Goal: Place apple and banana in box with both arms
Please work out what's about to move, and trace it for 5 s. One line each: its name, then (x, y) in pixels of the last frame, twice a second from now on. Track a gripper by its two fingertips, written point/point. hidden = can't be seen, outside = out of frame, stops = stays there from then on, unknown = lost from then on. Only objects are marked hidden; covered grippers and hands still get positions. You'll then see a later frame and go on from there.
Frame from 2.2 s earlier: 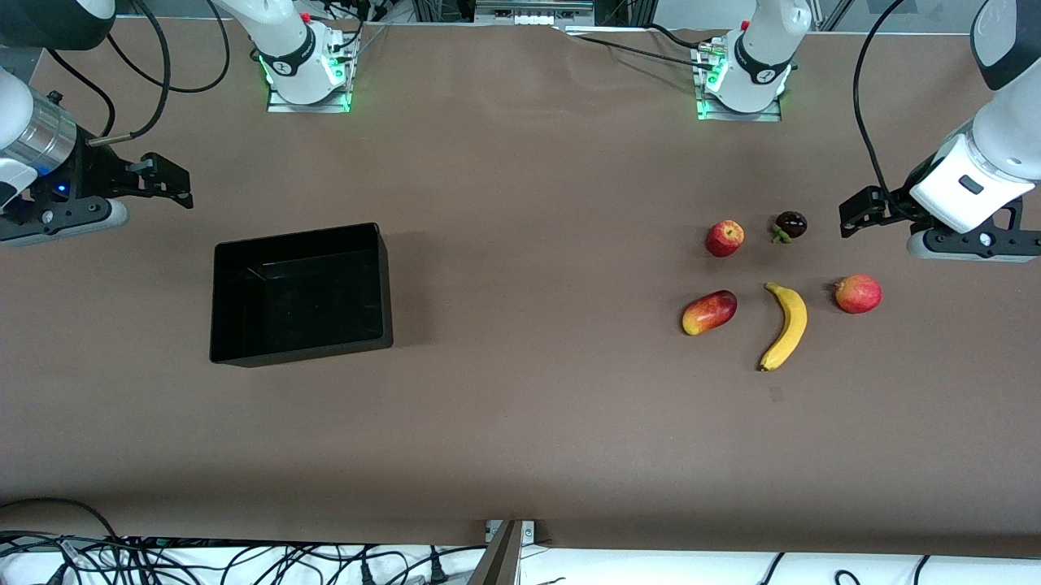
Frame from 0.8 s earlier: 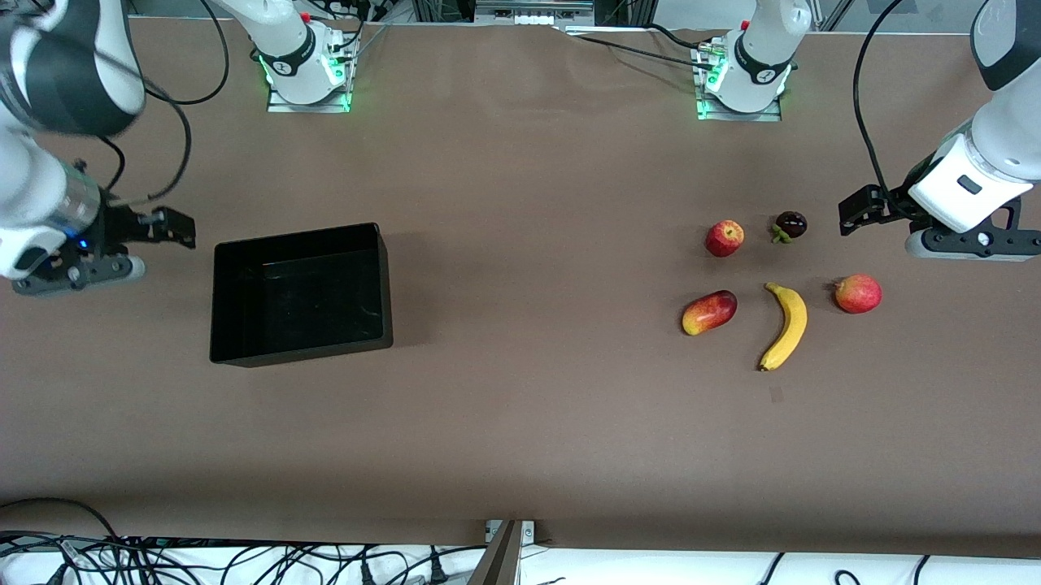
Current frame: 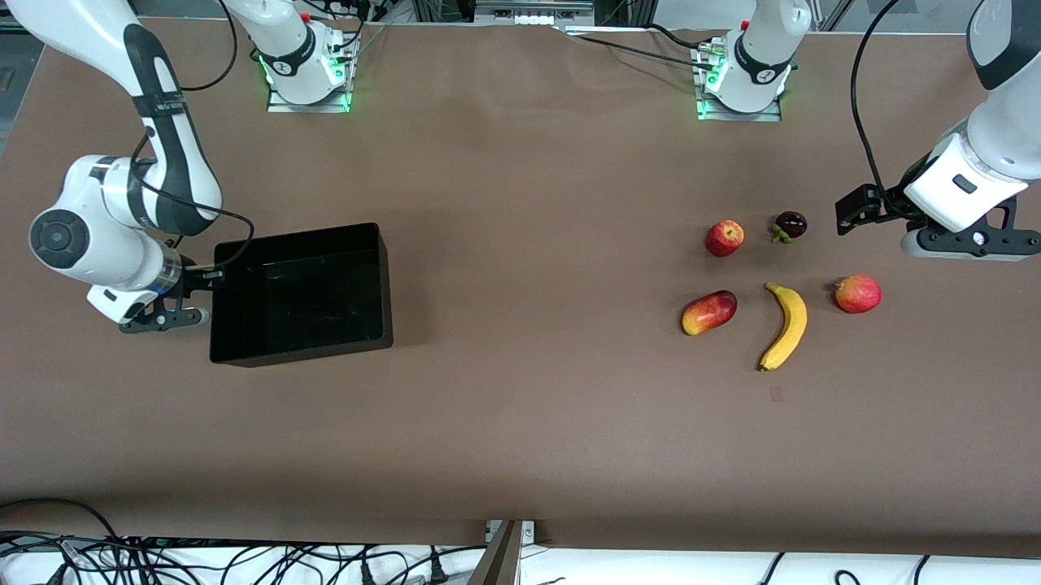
black box: (301, 294) (301, 294) (316, 304) (404, 307) (509, 296) (561, 282) (571, 280) stops
robot's left gripper: (842, 229)/(905, 231) (847, 230)/(912, 232) (847, 231)/(912, 233) (847, 232)/(911, 234) (847, 232)/(911, 234) (847, 232)/(911, 234) (847, 232)/(911, 234) (847, 232)/(911, 234) (846, 232)/(910, 234) (843, 229)/(907, 232) (781, 243)/(833, 244)
robot's right gripper: (188, 293)/(235, 287) (216, 290)/(237, 288) (228, 296)/(230, 296) (299, 306)/(302, 306) (440, 275)/(442, 275) (481, 266)/(483, 266) (488, 264)/(490, 264) (495, 261)/(497, 261) (491, 267)/(506, 266) (375, 295)/(426, 295) (217, 267)/(275, 268)

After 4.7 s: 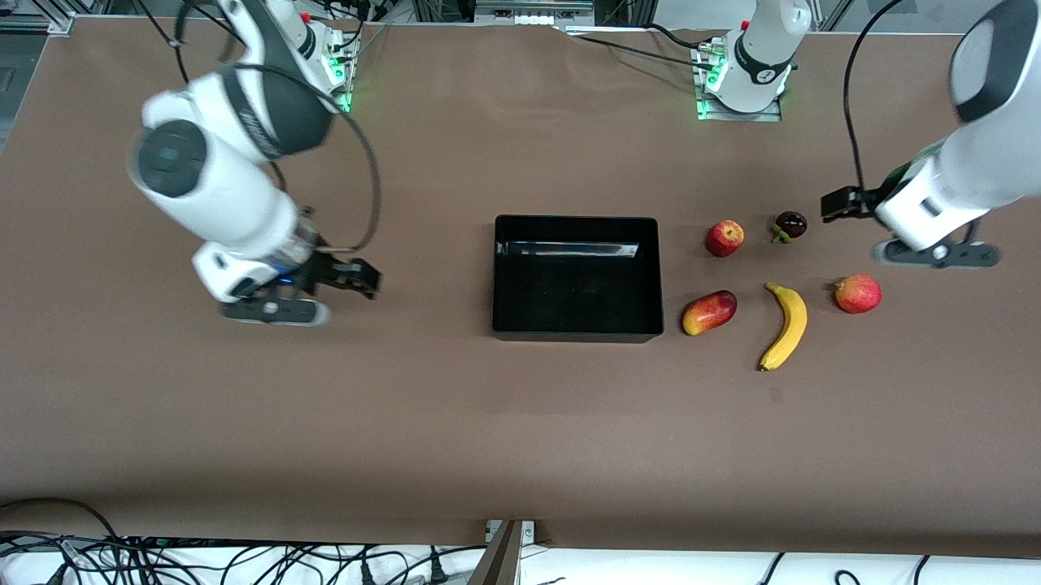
red apple: (724, 237) (724, 237) (724, 237) (724, 237) (724, 237) hidden (625, 254) (605, 258) stops
robot's left gripper: (828, 217)/(888, 219) (752, 253)/(800, 254) (714, 248)/(757, 250) (700, 238)/(737, 241) (714, 240)/(745, 242) (662, 247)/(696, 246) (604, 261)/(634, 253) (590, 264)/(619, 256) (592, 267)/(633, 256) (689, 283)/(739, 277) (768, 314)/(814, 329)
robot's right gripper: (319, 292)/(373, 295) (170, 254)/(229, 253) (132, 238)/(194, 236) (134, 239)/(196, 236) (133, 243)/(195, 241) stops

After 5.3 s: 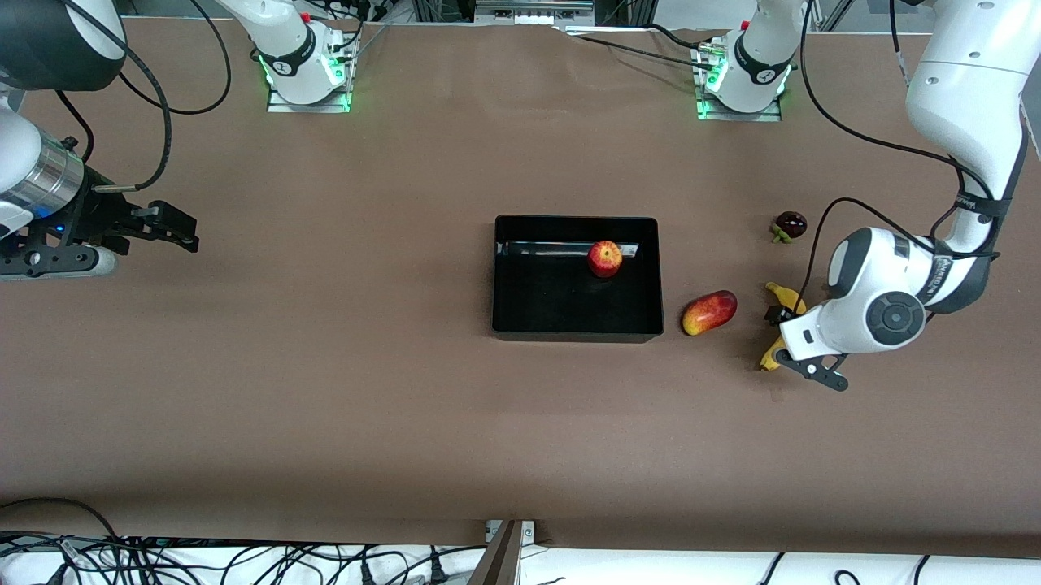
yellow banana: (787, 325) (787, 324) (779, 311) (677, 283) (624, 285) (571, 288) (542, 289) stops
robot's left gripper: (775, 321)/(816, 340) (785, 329)/(800, 336) (778, 315)/(793, 323) (673, 282)/(690, 286) (549, 280)/(565, 281) (544, 279)/(559, 280) (545, 281)/(560, 281) (545, 281)/(560, 281) (541, 281)/(574, 282) (630, 267)/(685, 265) (797, 248)/(863, 245)

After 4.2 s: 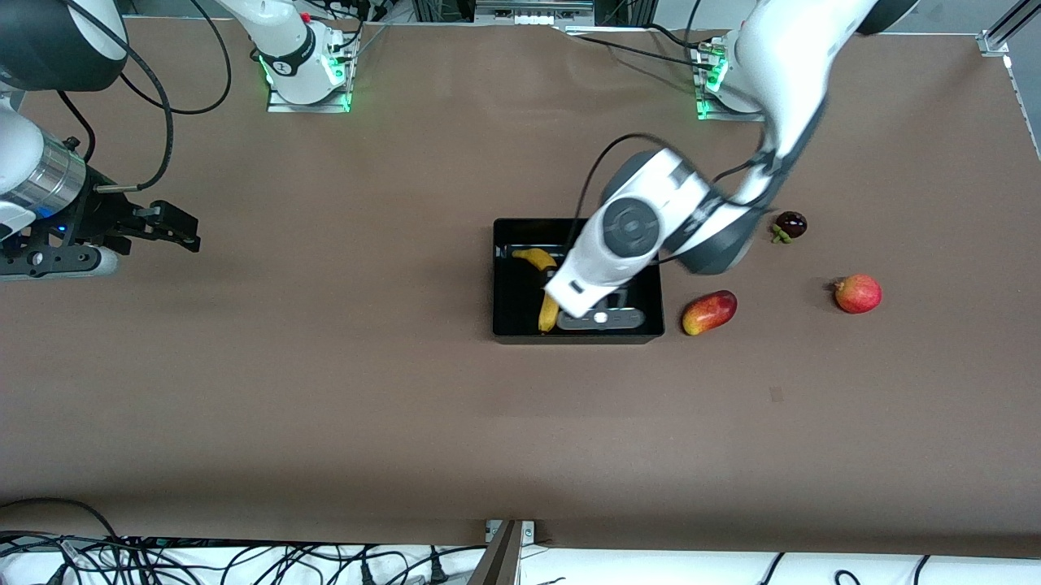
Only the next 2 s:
robot's left gripper: (556, 285)/(603, 284) (694, 256)/(752, 255) (838, 229)/(904, 224) (848, 202)/(913, 202) (844, 202)/(910, 202)

